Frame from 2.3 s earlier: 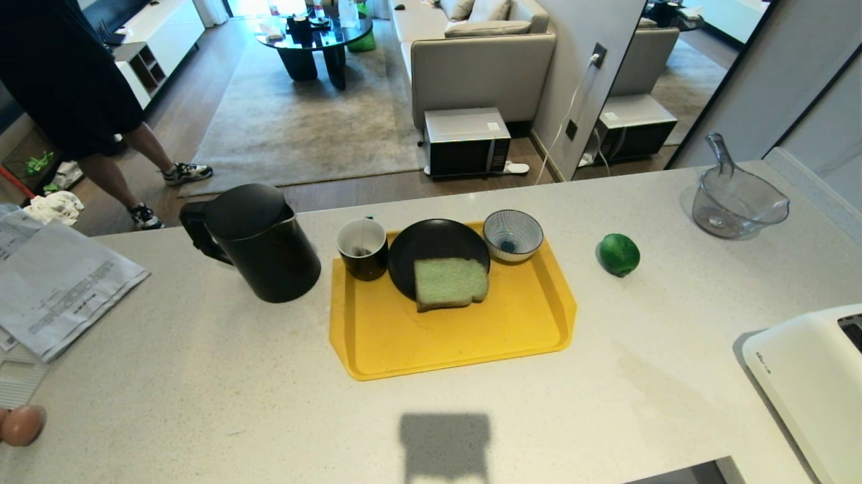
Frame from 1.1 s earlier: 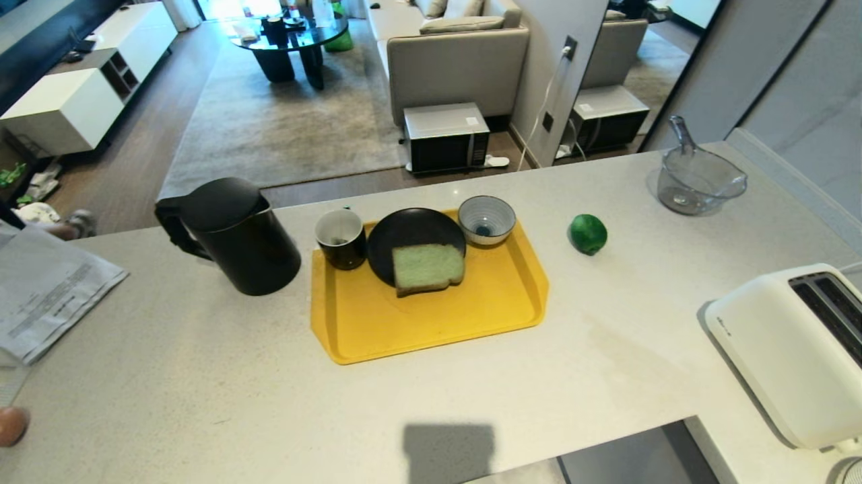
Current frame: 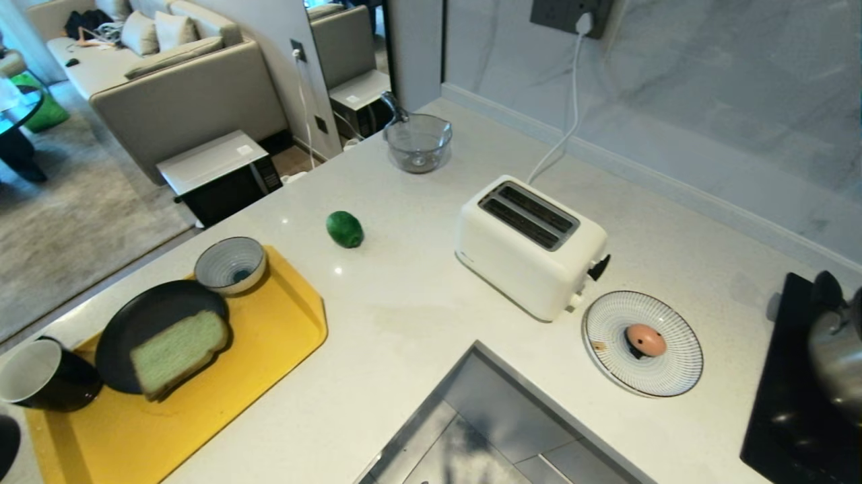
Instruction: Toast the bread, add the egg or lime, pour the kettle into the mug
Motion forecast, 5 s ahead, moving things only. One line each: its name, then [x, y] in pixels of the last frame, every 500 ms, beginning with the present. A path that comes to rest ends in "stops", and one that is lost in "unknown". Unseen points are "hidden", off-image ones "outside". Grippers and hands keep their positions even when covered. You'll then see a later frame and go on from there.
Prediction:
brown egg: [645, 340] [593, 320] stops
robot's right gripper: outside outside outside outside [772, 384] [699, 339] [691, 330] [747, 350] [739, 333] [689, 315] [668, 321]

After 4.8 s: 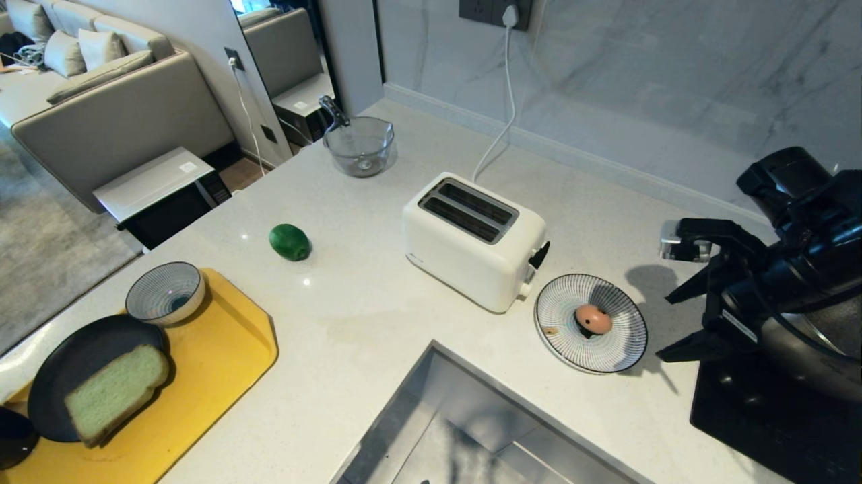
robot's right gripper: [681, 319] [647, 323] [630, 314] [616, 314] [608, 315] [599, 314] stops

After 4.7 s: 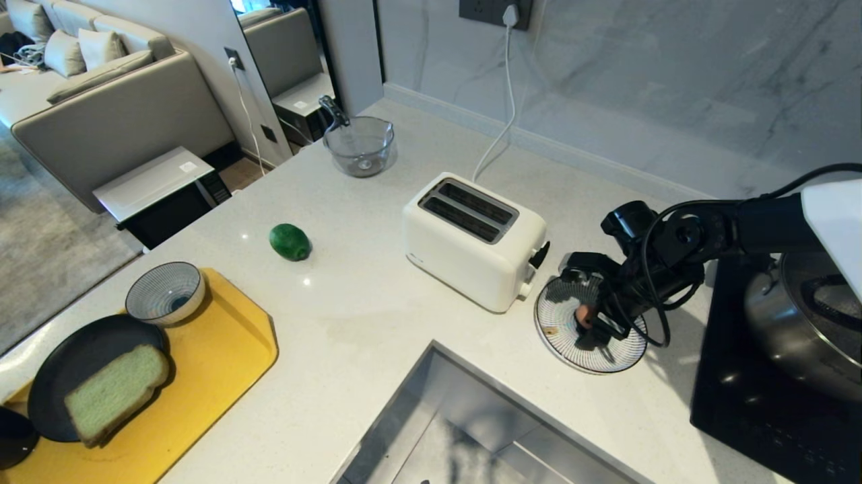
brown egg: [593, 320] [593, 320] [593, 320] [593, 320] [593, 320] [593, 320] [595, 320] [630, 300] [671, 278] [711, 256] hidden
robot's right gripper: [597, 315] [597, 318] [596, 317] [596, 316] [595, 316] [595, 317] [596, 317] [604, 304] [632, 291] [709, 256] outside

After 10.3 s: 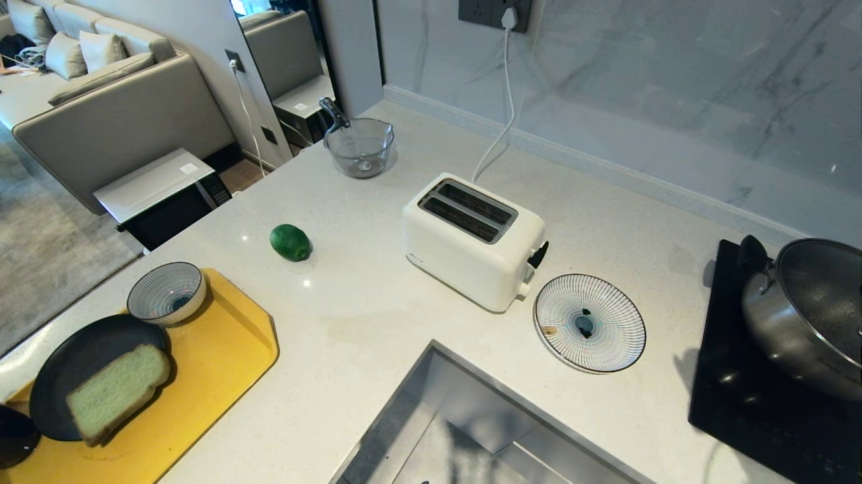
brown egg: hidden hidden hidden hidden hidden hidden hidden hidden hidden [753, 202] [670, 183]
robot's right gripper: outside outside outside outside outside outside outside outside outside [752, 206] [655, 185]

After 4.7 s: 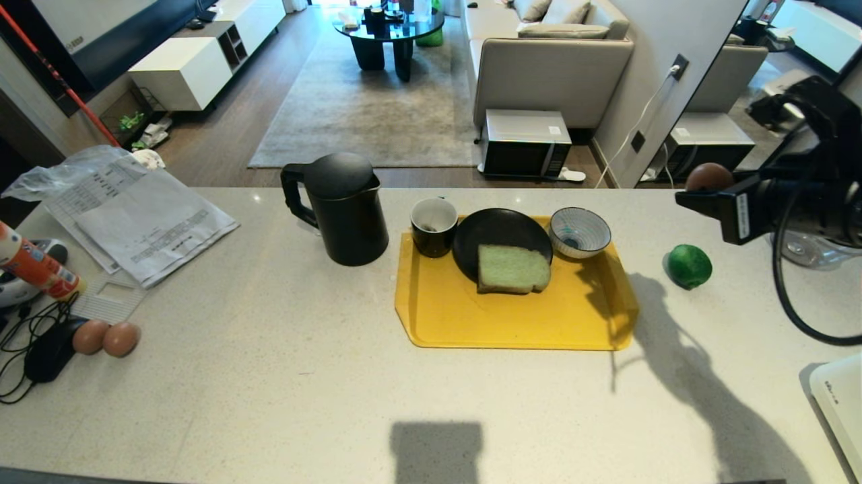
brown egg: [711, 184] [650, 182] [609, 188] [598, 200] [596, 214] [593, 221] [590, 225] [586, 231] stops
robot's right gripper: [713, 191] [638, 185] [609, 190] [598, 196] [598, 212] [595, 220] [592, 224] [591, 224] [596, 213] [627, 174] [710, 144]

